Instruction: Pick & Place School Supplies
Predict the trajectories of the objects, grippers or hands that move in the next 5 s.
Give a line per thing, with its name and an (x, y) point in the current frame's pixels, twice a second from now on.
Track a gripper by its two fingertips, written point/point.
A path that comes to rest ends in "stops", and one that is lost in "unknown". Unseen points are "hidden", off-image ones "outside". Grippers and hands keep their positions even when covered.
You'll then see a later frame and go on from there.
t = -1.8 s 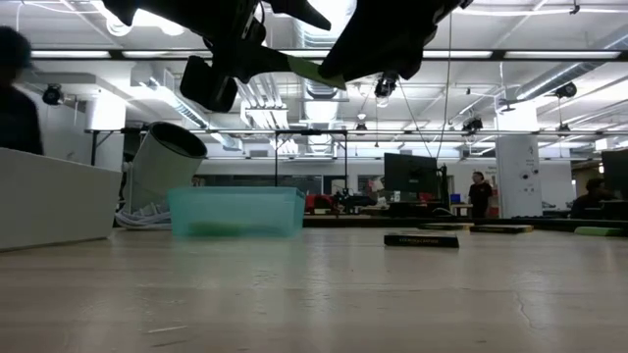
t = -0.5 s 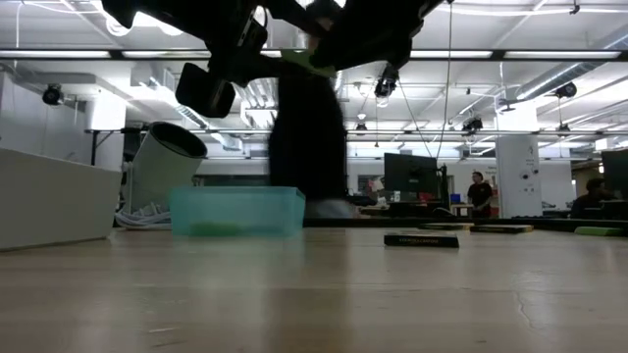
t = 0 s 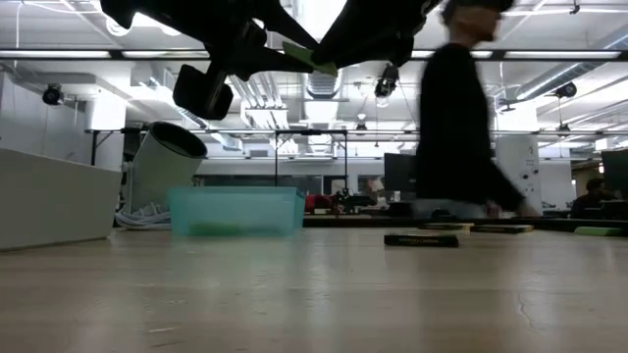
green eraser: (310, 59) (310, 59) (310, 60) (308, 62) (244, 65) hidden hidden hidden hidden hidden hidden
robot's left gripper: (311, 67)/(319, 50) (310, 68)/(314, 58) (309, 68)/(314, 58) (309, 71)/(313, 61) (246, 82)/(252, 73) outside outside outside outside outside outside
robot's right gripper: (316, 65)/(319, 70) (316, 66)/(319, 71) (314, 64)/(319, 72) (312, 60)/(321, 75) (317, 65)/(328, 82) (337, 89)/(345, 101) (342, 100)/(350, 109) (340, 100)/(349, 110) (340, 100)/(350, 112) (343, 105)/(353, 116) (344, 106)/(353, 116)

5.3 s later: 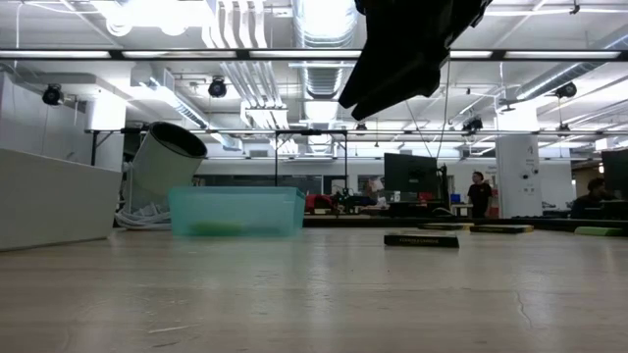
robot's left gripper: outside outside (187, 0)/outside (197, 19)/outside (205, 30)/(218, 14) (209, 36)/(223, 20) (212, 41)/(227, 26) stops
robot's right gripper: (343, 105)/(354, 117) (342, 95)/(351, 109) (409, 15)/(401, 45) outside outside outside outside outside outside outside outside

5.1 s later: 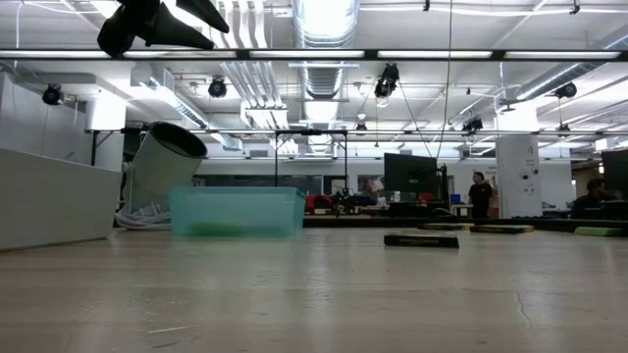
robot's left gripper: (213, 44)/(228, 29) (215, 45)/(229, 30) (215, 46)/(229, 30) (215, 46)/(229, 30) (215, 46)/(229, 30) (215, 46)/(229, 31) (215, 47)/(230, 31) (215, 47)/(230, 31) (215, 47)/(230, 30) (230, 57)/(245, 29) (238, 57)/(254, 28)
robot's right gripper: outside outside outside outside outside outside outside outside outside outside outside/(519, 11)

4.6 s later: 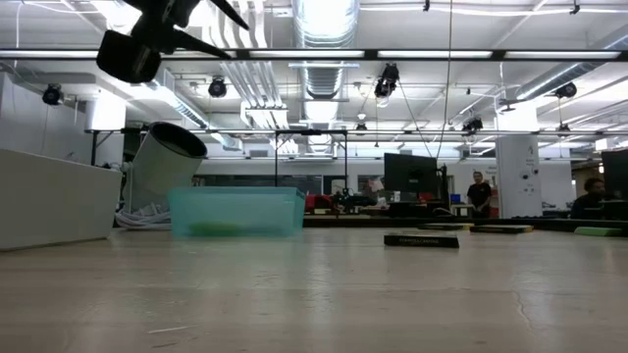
robot's left gripper: (231, 58)/(247, 30) (244, 57)/(258, 27) outside outside outside outside outside outside outside outside outside

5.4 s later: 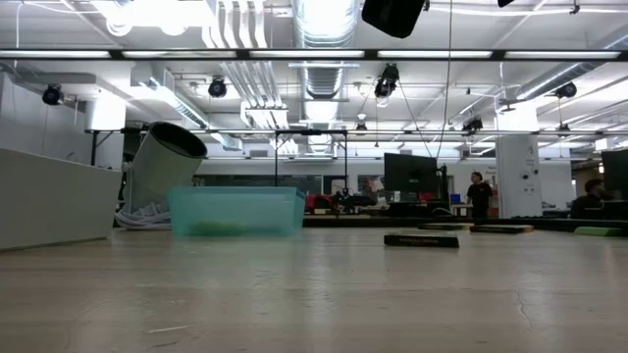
robot's left gripper: outside outside outside outside outside outside (256, 36)/(252, 27) outside outside outside outside
robot's right gripper: outside outside outside outside outside outside outside/(495, 40) (512, 24)/(498, 67) (513, 30)/(499, 72) (514, 33)/(499, 75) (514, 37)/(499, 78)

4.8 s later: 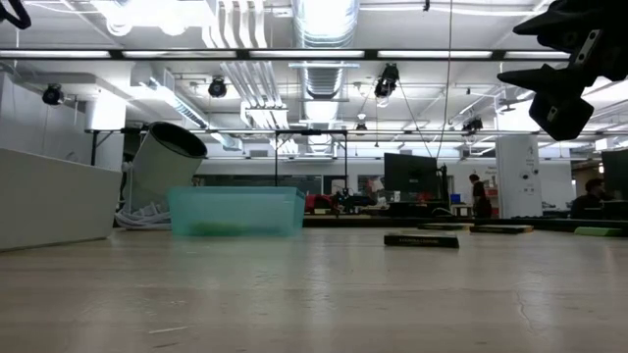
robot's left gripper: outside outside outside outside (60, 28)/outside (316, 58)/(331, 37) (324, 88)/(336, 71) (324, 74)/(330, 60) (326, 68)/(330, 56) stops
robot's right gripper: (514, 34)/(499, 76) (515, 42)/(500, 82) (516, 48)/(502, 88) (516, 48)/(502, 88) (509, 25)/(500, 69) (486, 4)/(481, 46) (519, 56)/(540, 74) (529, 92)/(559, 94) (548, 139)/(574, 132) (562, 183)/(586, 176) (581, 196)/(604, 189)

